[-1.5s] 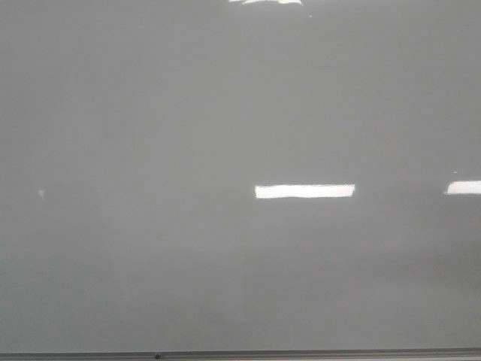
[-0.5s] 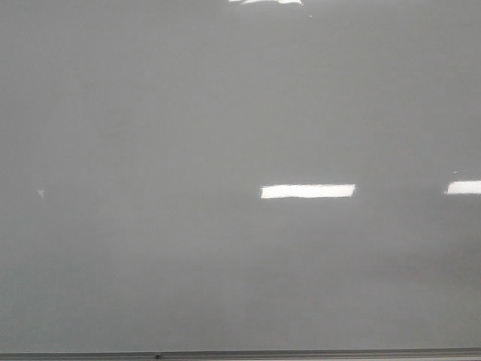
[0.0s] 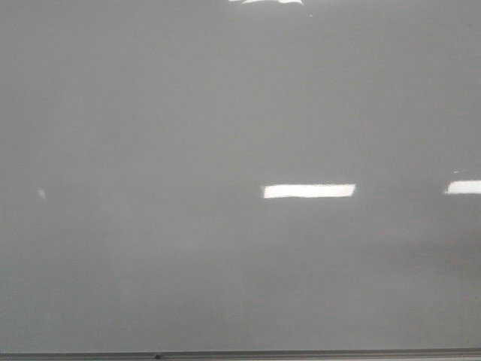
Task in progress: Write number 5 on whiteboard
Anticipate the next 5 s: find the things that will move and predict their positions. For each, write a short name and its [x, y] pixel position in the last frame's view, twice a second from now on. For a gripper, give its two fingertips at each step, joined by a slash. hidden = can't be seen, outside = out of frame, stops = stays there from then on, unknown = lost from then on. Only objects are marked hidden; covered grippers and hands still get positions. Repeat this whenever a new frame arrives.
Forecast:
black whiteboard marker with taped barrel: hidden hidden hidden hidden hidden hidden hidden hidden [2, 45] [47, 157] [54, 176]

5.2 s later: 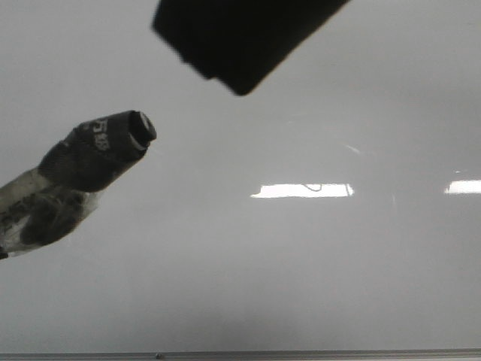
black whiteboard marker with taped barrel: [57, 184] [55, 186] [75, 185] [174, 171] [273, 157] hidden hidden [286, 5] [280, 39] [284, 56] [281, 81]
left gripper: outside outside outside outside [24, 189]/[12, 202] [23, 206]/[10, 221] [22, 227]/[7, 244] stops
right gripper: [179, 54]/[218, 74] [111, 145]/[150, 151] [83, 211]/[118, 204] [208, 182]/[224, 164] [333, 154]/[329, 125] outside outside [316, 11]/[312, 1] [308, 47]/[304, 32] [311, 65]/[308, 48] [308, 92]/[305, 74]

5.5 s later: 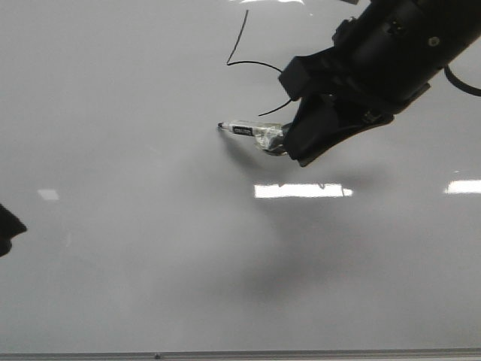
black whiteboard marker with taped barrel: [262, 134] [272, 57] [286, 31] [312, 26] [331, 11] [239, 31] [150, 50] [147, 45] [149, 47] [152, 51] hidden
left gripper: [25, 229]/[10, 247] [29, 225]/[14, 243] [32, 223]/[17, 240] [32, 223]/[17, 240] [37, 206]/[25, 219] [60, 137]/[58, 131] [82, 70]/[91, 46] [118, 89]/[126, 66] [119, 86]/[129, 64] [121, 85]/[130, 63] outside
right gripper: [289, 149]/[289, 131] [297, 71]/[296, 53] [308, 46]/[307, 27] [333, 44]/[332, 25] [358, 31]/[355, 9] [290, 49]/[281, 20] [224, 66]/[208, 31] [213, 60]/[198, 26] [215, 61]/[198, 27] [217, 65]/[202, 30] [368, 36]/[369, 16]

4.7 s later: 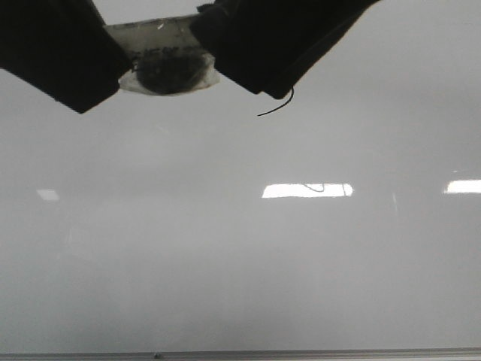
right gripper: [217, 65]/[202, 31] [459, 19]/[469, 6] outside outside outside outside outside outside outside outside outside

